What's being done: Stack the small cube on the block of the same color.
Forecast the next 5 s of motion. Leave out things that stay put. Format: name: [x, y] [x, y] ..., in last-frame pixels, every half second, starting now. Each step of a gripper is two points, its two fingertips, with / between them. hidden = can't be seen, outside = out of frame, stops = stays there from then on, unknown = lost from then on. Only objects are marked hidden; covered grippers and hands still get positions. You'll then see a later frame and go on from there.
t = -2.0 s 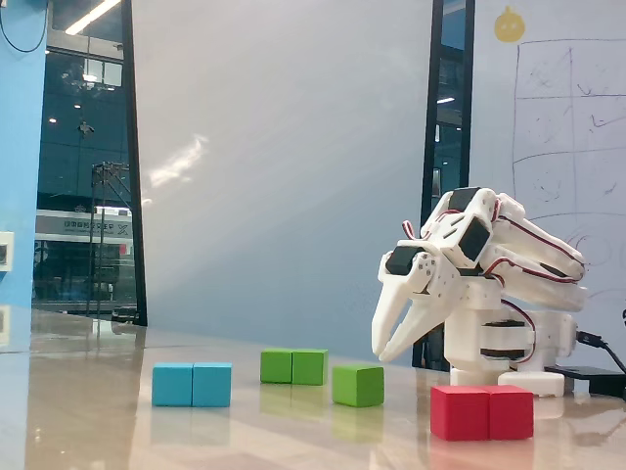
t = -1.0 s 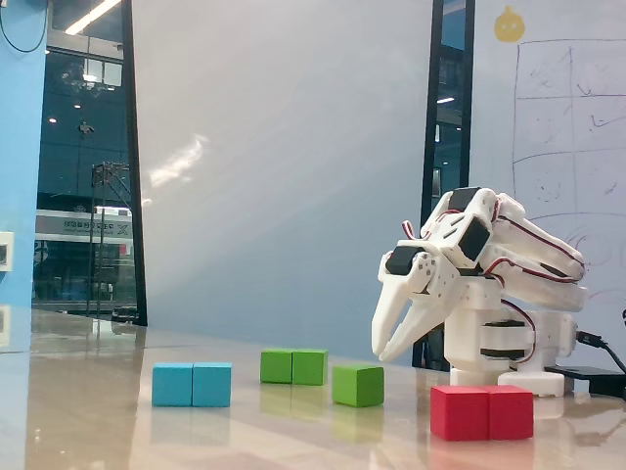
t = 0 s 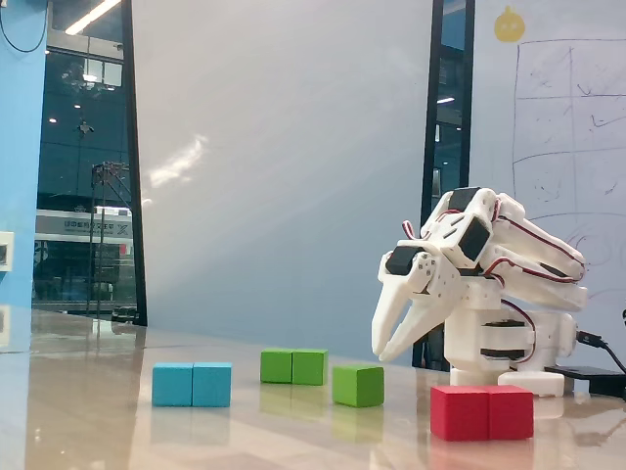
gripper: [382, 358]/[382, 358] [382, 358]/[382, 358] [371, 314]/[371, 314] [354, 326]/[354, 326] [360, 351]/[360, 351] [364, 355]/[332, 351] [370, 369]/[328, 370] [382, 367]/[342, 373] [389, 360]/[349, 366] [378, 362]/[337, 365] [385, 383]/[344, 392]

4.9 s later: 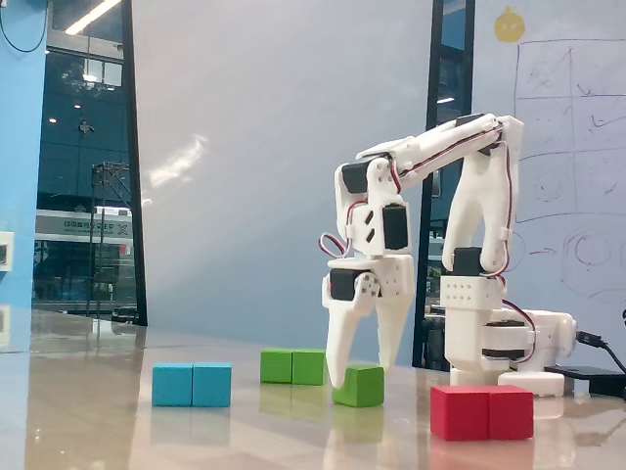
green cube: [358, 386] [358, 386] [355, 386] [352, 385] [302, 319] [289, 309] [294, 322] [298, 333] stops
gripper: [382, 380]/[342, 388] [386, 384]/[346, 394] [372, 388]/[348, 392] [370, 388]/[345, 391] [308, 314]/[280, 309] [299, 310]/[273, 306] [308, 330]/[282, 330] [312, 338]/[286, 339] [310, 337]/[272, 338] [312, 338]/[265, 341] [312, 342]/[261, 346]

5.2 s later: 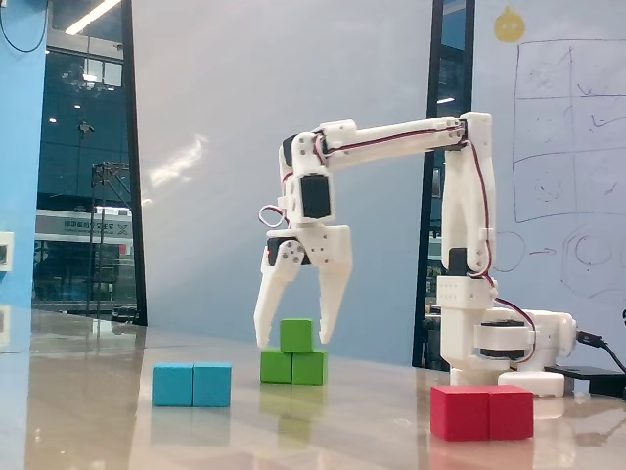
gripper: [320, 345]/[268, 350] [342, 332]/[295, 329] [356, 346]/[355, 346] [369, 363]/[369, 363] [375, 356]/[375, 356] [388, 358]/[388, 358] [384, 358]/[384, 358] stops

